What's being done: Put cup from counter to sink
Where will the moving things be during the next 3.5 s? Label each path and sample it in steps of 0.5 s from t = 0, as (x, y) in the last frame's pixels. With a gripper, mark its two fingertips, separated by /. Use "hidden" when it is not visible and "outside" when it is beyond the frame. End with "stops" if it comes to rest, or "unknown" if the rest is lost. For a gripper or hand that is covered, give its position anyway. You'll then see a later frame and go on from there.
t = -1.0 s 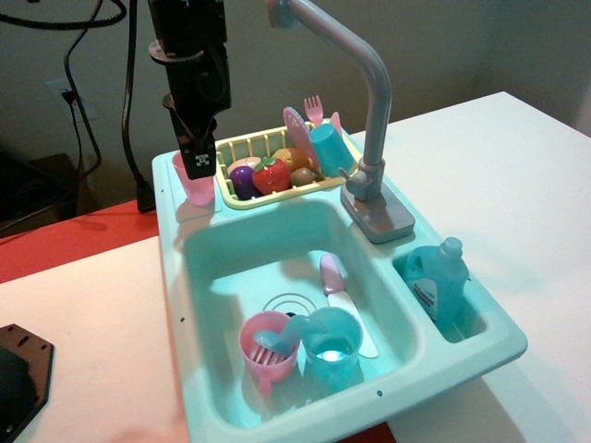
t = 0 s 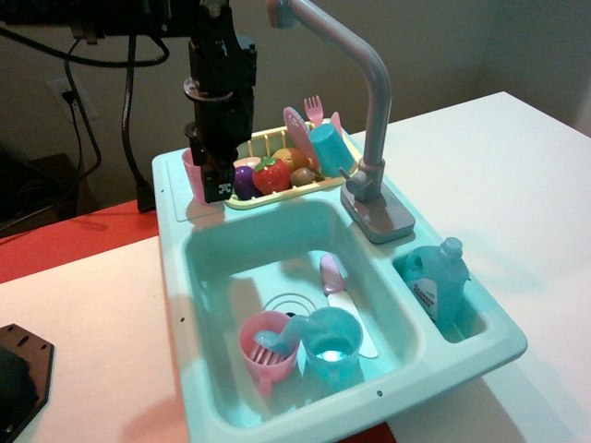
small pink cup: (204, 176) (202, 179) (205, 167) (235, 198) (279, 269) (273, 272) (268, 275) (263, 278)
black robot gripper: (219, 200)/(206, 169) (212, 194)/(201, 171) (213, 177)/(201, 160) (248, 218)/(232, 199) (299, 308)/(279, 284) (291, 293)/(268, 271) (282, 277)/(258, 259) (275, 265)/(249, 248)

